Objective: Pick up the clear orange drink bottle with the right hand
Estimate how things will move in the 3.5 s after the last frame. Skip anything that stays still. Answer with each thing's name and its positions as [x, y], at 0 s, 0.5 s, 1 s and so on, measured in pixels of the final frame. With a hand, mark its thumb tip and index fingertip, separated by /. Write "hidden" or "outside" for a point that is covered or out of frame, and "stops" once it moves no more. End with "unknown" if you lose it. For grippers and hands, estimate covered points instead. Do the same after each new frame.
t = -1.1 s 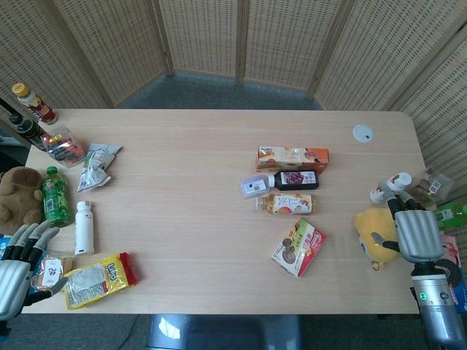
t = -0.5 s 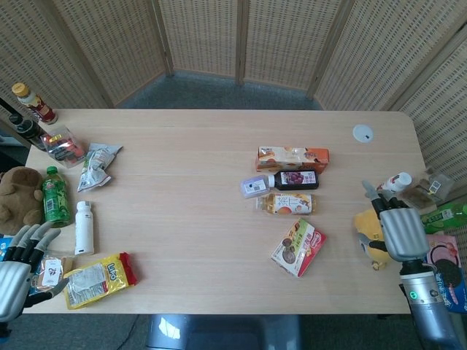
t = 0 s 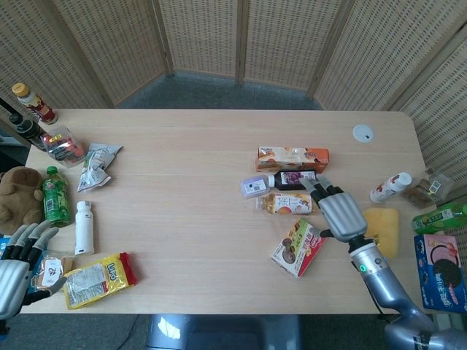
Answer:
clear orange drink bottle: [287, 203] [287, 203] [287, 203] [287, 203] [287, 203] [289, 209] [293, 212] [292, 206]
right robot hand: [313, 233]/[301, 179] [288, 225]/[275, 178] [282, 222]/[271, 176] [283, 223]/[273, 179] [285, 225]/[277, 183] [285, 223]/[280, 192] [287, 222]/[280, 195] [281, 216]/[278, 189]

